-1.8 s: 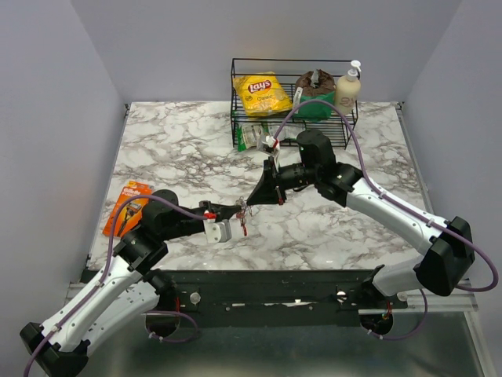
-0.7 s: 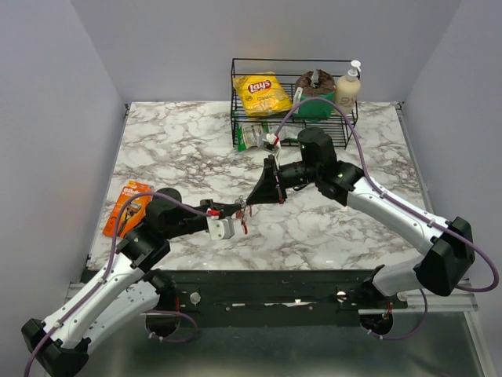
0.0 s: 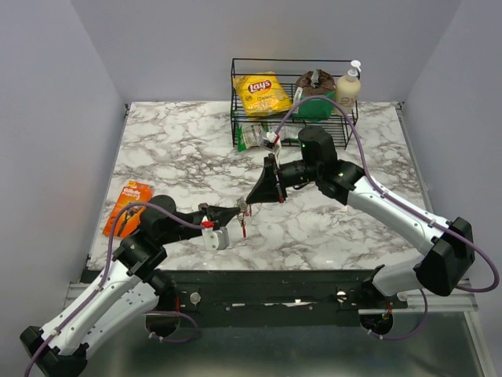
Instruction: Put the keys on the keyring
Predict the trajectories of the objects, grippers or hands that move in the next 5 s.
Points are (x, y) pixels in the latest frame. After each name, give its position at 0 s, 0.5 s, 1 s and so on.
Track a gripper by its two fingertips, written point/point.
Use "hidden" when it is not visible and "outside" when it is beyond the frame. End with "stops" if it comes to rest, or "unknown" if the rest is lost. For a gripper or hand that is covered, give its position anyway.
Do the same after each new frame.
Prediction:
keyring bunch with colored tags: (242, 216) (245, 216) (243, 215) (243, 214) (246, 213) (253, 210) (259, 207) (261, 203) (255, 197) (253, 193) (256, 192)
key with red tag: (250, 209) (248, 209) (249, 209) (248, 209) (250, 207) (256, 201) (263, 195) (264, 190) (262, 187) (261, 185) (264, 183)
robot's left gripper: (241, 210)/(241, 210) (243, 209)/(243, 209) (243, 208)/(243, 208) (241, 205)/(241, 205) (242, 205)/(242, 205) (246, 202)/(246, 202) (254, 195)/(254, 195) (255, 184)/(255, 184) (250, 179)/(250, 179) (253, 178)/(253, 178) (254, 175)/(254, 175)
robot's right gripper: (246, 200)/(246, 200) (245, 202)/(245, 202) (245, 202)/(245, 202) (246, 203)/(246, 203) (246, 203)/(246, 203) (246, 200)/(246, 200) (249, 192)/(249, 192) (251, 182)/(251, 182) (253, 178)/(253, 178) stops

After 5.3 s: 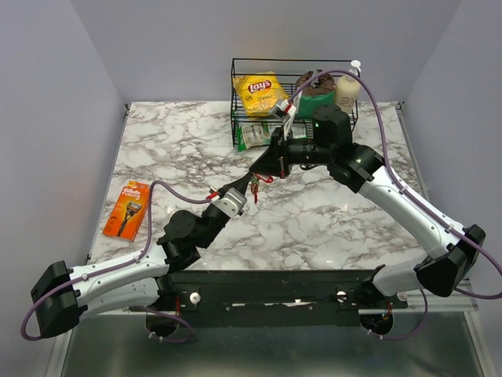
keyring bunch with colored tags: (254, 188) (255, 186) (255, 185) (254, 183) (253, 182) (252, 181) (231, 181) (226, 183) (225, 185) stops
key with red tag: (263, 177) (259, 177) (255, 176) (253, 175) (255, 198) (272, 237) (278, 240) (278, 240) (278, 240) (267, 232) (261, 228)
robot's left gripper: (253, 171)/(253, 171) (251, 167)/(251, 167) (250, 166)/(250, 166) (247, 163)/(247, 163) (245, 162)/(245, 162) (244, 163)/(244, 163) (224, 164)/(224, 164) (210, 168)/(210, 168) (215, 170)/(215, 170) stops
robot's right gripper: (249, 169)/(249, 169) (244, 164)/(244, 164) (241, 168)/(243, 165) (241, 169)/(247, 159) (242, 163)/(248, 152) (244, 163)/(252, 151) (261, 196)/(275, 185) (272, 240)/(286, 231) (275, 234)/(281, 231) (267, 227)/(267, 227) (256, 213)/(269, 208)

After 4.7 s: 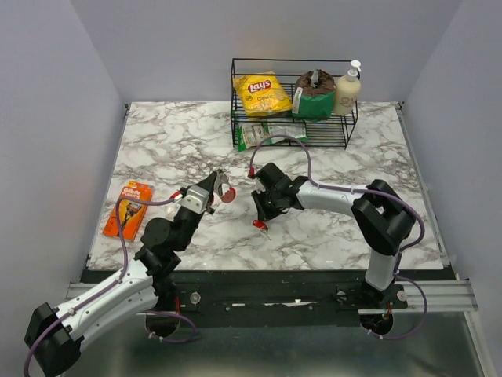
keyring bunch with colored tags: (224, 188) (224, 187) (224, 188) (229, 191) (241, 201) (252, 212) (257, 219) (257, 218) (254, 215) stops
key with red tag: (261, 228) (261, 228) (261, 228) (262, 222) (264, 204) (266, 193) (268, 209) (270, 211) (273, 210) (276, 217) (279, 221)
robot's left gripper: (216, 171)/(216, 171) (214, 171)/(214, 171) (215, 172)/(215, 172) (216, 172)/(216, 172) (223, 178)/(223, 178) (250, 202)/(250, 202) (259, 208)/(259, 208) (256, 209)/(256, 209) (252, 205)/(252, 205) stops
robot's right gripper: (259, 220)/(262, 218) (258, 217)/(271, 210) (263, 226)/(269, 222) (265, 226)/(265, 226) (262, 202)/(262, 202) (270, 187)/(270, 187) (272, 200)/(272, 200) (272, 205)/(272, 205) (272, 200)/(272, 200) (273, 212)/(276, 210) (271, 216)/(280, 210)

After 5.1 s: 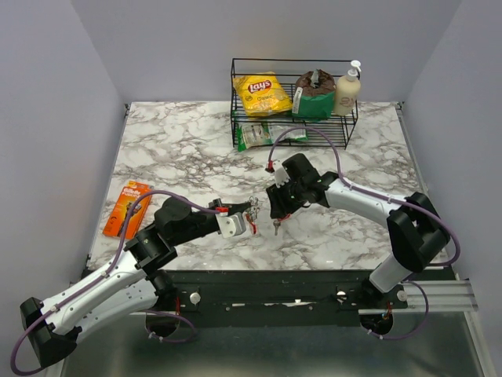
keyring bunch with colored tags: (253, 214) (253, 214) (253, 214) (253, 214) (253, 214) (251, 217) (249, 223) (252, 225) stops
key with red tag: (279, 222) (276, 222) (272, 216) (271, 215) (270, 215) (269, 204) (264, 204) (259, 219) stops
robot's left gripper: (251, 204)/(251, 204) (251, 204)/(251, 204) (251, 204)/(251, 204) (251, 205)/(251, 205) (251, 205)/(251, 205) (250, 207)/(250, 207) (247, 214)/(247, 214) (249, 216)/(249, 216) (250, 215)/(250, 215) (251, 214)/(251, 214) (254, 217)/(254, 217)
robot's right gripper: (271, 216)/(280, 210) (272, 224)/(281, 219) (274, 218)/(276, 217) (270, 217)/(275, 214) (270, 214)/(270, 214) (269, 201)/(269, 201) (266, 192)/(266, 192) (261, 211)/(261, 211) stops

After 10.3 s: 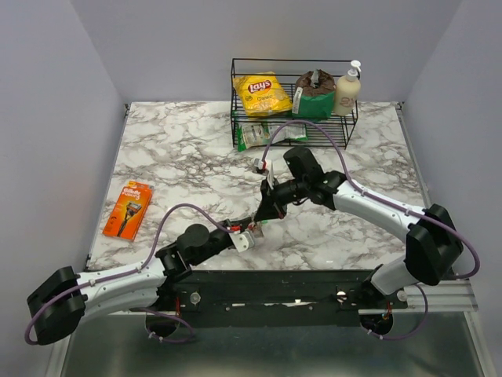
keyring bunch with colored tags: (257, 229) (256, 228) (256, 227) (255, 226) (254, 224) (251, 222) stops
key with red tag: (256, 225) (255, 225) (254, 224) (266, 231) (274, 236) (274, 236) (274, 236) (274, 236) (273, 237) (271, 235) (267, 220)
robot's right gripper: (254, 219)/(254, 219) (252, 219)/(252, 219) (252, 218)/(252, 218) (248, 211)/(248, 211) (251, 210)/(254, 206) (265, 219)/(277, 211) (270, 226)/(285, 222) (275, 237)/(287, 236) (274, 240)/(281, 239) (276, 240)/(276, 240) (269, 216)/(269, 216)

